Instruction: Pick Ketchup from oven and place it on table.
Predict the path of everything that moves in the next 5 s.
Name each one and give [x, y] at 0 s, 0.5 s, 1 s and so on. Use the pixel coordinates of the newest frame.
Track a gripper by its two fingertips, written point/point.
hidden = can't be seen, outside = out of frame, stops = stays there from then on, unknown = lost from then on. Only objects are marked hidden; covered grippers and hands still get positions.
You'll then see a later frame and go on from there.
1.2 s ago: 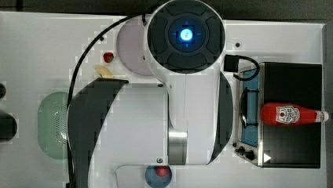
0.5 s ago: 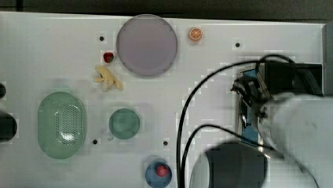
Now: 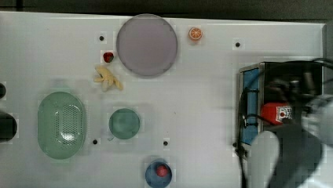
red ketchup bottle: [292, 114] [292, 114] [292, 114] hidden hidden hidden hidden [192, 94] [182, 94] hidden [182, 94]
gripper: [297, 123]/[287, 89] [299, 131]/[295, 102] [294, 129]/[293, 104] [290, 129]/[290, 110] [280, 101]/[275, 79] [158, 73]/[142, 56] [165, 102]/[154, 90] [193, 106]/[184, 93] [183, 108]/[170, 91] [191, 91]/[176, 66] [201, 101]/[180, 67]

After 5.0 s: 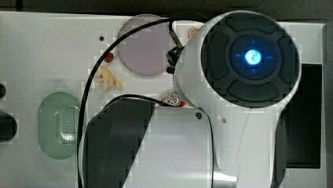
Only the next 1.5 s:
gripper: [201, 101]/[179, 67] [197, 108]/[176, 76] [203, 111]/[184, 79] [205, 107]/[185, 75]

